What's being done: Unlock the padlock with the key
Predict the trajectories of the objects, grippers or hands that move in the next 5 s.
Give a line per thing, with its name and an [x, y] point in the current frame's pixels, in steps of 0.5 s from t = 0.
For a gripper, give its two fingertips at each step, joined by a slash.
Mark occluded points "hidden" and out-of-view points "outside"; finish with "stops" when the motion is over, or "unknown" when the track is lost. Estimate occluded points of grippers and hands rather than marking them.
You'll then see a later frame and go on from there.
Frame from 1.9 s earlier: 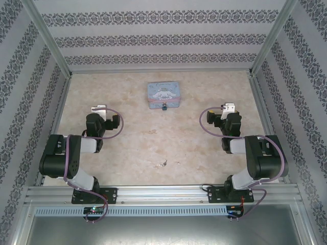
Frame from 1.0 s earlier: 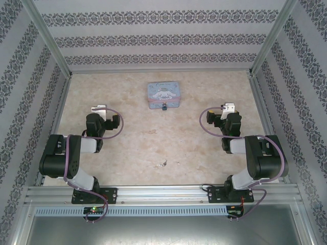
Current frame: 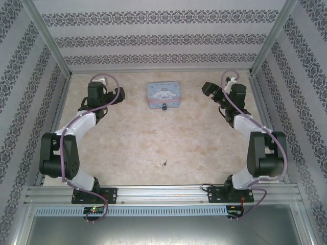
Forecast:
blue cartoon tin box: [163, 95] [163, 95] [163, 95] [162, 100] [162, 110] [162, 120] stops
small blue padlock: [165, 107] [165, 107] [163, 107] [161, 112] [161, 123] [161, 135] stops
robot's left gripper: [105, 95]/[121, 91] [132, 93]/[145, 88] [143, 98]/[156, 92] [147, 101]/[160, 96] [146, 121]/[160, 116] [145, 128]/[158, 123] [139, 122]/[154, 118] [134, 119]/[149, 116] [132, 125]/[146, 120] [128, 129]/[142, 121] [126, 131]/[140, 123]
robot's right gripper: [204, 85]/[215, 91] [183, 86]/[189, 93] [173, 90]/[178, 96] [172, 95]/[178, 101] [172, 113]/[178, 118] [171, 122]/[182, 130] [192, 113]/[203, 122] [204, 114]/[215, 123] [178, 142]/[188, 144] [165, 153]/[174, 153] [163, 155]/[170, 156]

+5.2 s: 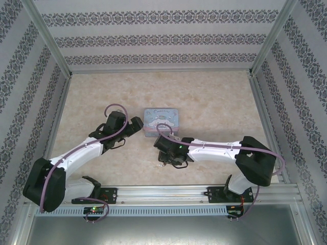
small silver keys on a ring: [162, 164] [162, 164] [162, 164] hidden hidden hidden hidden [167, 117] stops
robot's left gripper: [126, 132]/[140, 123] [129, 131]/[141, 121] [130, 130]/[142, 120] [131, 130]/[143, 121] [131, 130]/[143, 121] [132, 129]/[143, 120] [142, 120]/[151, 112] [159, 113]/[163, 109] [163, 112]/[166, 108] stops
robot's right gripper: [163, 157]/[170, 159] [163, 162]/[169, 165] [162, 163]/[169, 167] [165, 164]/[169, 166] [160, 160]/[161, 160] [168, 150]/[168, 150] [178, 127]/[178, 127] [170, 116]/[170, 116] stops

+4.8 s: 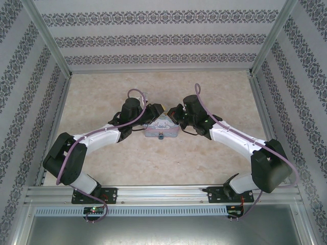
small silver keys on a ring: [166, 115] [166, 115] [168, 116] [169, 112] [171, 112] [172, 111] [171, 111] [168, 112] [172, 114] [174, 117] [170, 118]
robot's left gripper: [163, 111]/[165, 109] [165, 112]/[165, 111] [165, 112]/[165, 112] [167, 109]/[168, 109] [170, 108]/[170, 108] [170, 107]/[170, 107] [170, 106]/[170, 106] [168, 106]/[168, 106] [160, 109]/[167, 103] [160, 116]/[165, 106] [166, 118]/[169, 112]
robot's right gripper: [168, 114]/[168, 114] [169, 114]/[169, 114] [176, 111]/[181, 119] [179, 103]/[184, 106] [174, 107]/[177, 108] [171, 108]/[173, 109] [171, 109]/[173, 109] [169, 111]/[169, 111] [174, 115]/[175, 115] [174, 118]/[174, 117] [172, 118]/[172, 117]

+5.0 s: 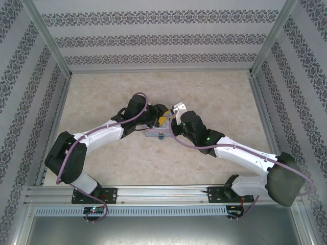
small silver keys on a ring: [170, 118] [170, 118] [170, 118] [170, 119] [168, 113] [167, 107] [167, 105] [167, 102] stops
robot's left gripper: [166, 118]/[169, 112] [169, 118]/[171, 114] [171, 116]/[172, 115] [171, 115]/[171, 115] [167, 109]/[167, 109] [163, 100]/[163, 100] [164, 94]/[164, 94] stops
robot's right gripper: [172, 118]/[172, 117] [171, 118]/[172, 118] [171, 119]/[172, 119] [172, 117]/[181, 114] [188, 104]/[201, 109] [180, 101]/[185, 105] [173, 98]/[175, 101] [169, 97]/[170, 100] [168, 97]/[168, 99] stops

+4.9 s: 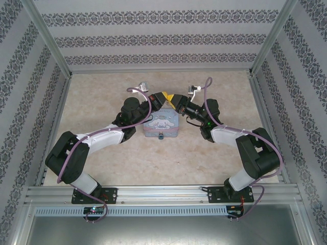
blue cartoon tin box: [161, 122] [161, 122] [161, 122] [161, 122] [161, 122] [161, 122] [159, 121] [158, 119] [158, 117] stops
small blue padlock: [161, 137] [161, 137] [161, 137] [161, 137] [161, 137] [161, 136] [160, 134] [159, 132] [159, 130] [158, 128] [158, 127]
small silver keys on a ring: [167, 101] [167, 102] [166, 102] [169, 109] [167, 122] [166, 124] [166, 123] [166, 122] stops
robot's left gripper: [166, 94]/[166, 94] [166, 93]/[166, 93] [166, 93]/[166, 93] [155, 103]/[163, 99] [146, 128]/[157, 127] [149, 143]/[160, 144] [153, 139]/[163, 141] [152, 135]/[162, 138] [153, 134]/[163, 136] [157, 130]/[167, 132] [160, 129]/[169, 130]
robot's right gripper: [167, 97]/[167, 98] [167, 98]/[167, 99] [167, 99]/[167, 99] [171, 107]/[171, 107] [170, 122]/[170, 122] [169, 125]/[169, 125] [168, 121]/[168, 121] [168, 119]/[168, 120] stops

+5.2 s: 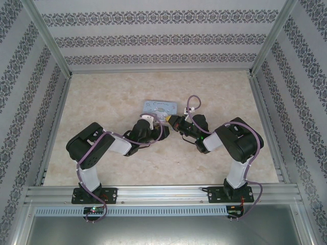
small silver keys on a ring: [165, 120] [165, 120] [165, 120] [165, 120] [169, 114] [174, 130] [168, 140] [167, 136] [166, 134] [165, 131] [165, 130]
robot's left gripper: [160, 129]/[169, 129] [160, 129]/[167, 128] [161, 130]/[166, 129] [161, 130]/[164, 130] [161, 130]/[162, 130] [160, 129]/[161, 128] stops
robot's right gripper: [167, 118]/[167, 118] [167, 118]/[167, 118] [167, 118]/[167, 118] [167, 118]/[167, 118] [171, 112]/[172, 113] [176, 129]/[176, 129] [169, 139]/[169, 139] [168, 135]/[168, 136] [168, 134]/[168, 134] [168, 131]/[168, 132] [167, 129]/[167, 130]

